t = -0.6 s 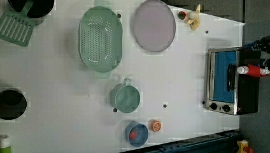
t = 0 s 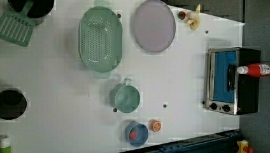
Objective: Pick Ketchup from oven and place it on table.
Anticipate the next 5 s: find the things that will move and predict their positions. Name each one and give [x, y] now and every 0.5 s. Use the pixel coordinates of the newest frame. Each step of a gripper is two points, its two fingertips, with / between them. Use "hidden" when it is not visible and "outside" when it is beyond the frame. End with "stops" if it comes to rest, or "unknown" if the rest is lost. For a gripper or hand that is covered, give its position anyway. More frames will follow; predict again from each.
red ketchup bottle: [255, 70] [255, 70] [255, 70] [255, 70] [254, 74] [256, 74] [260, 71] [258, 66] [257, 61] [248, 58] [215, 67]
robot gripper: outside outside outside outside [259, 65]/[258, 84] [259, 66]/[258, 83] [262, 65]/[261, 80] [258, 59]/[262, 73] [253, 54]/[262, 66] [243, 52]/[255, 63] [208, 63]/[219, 74]

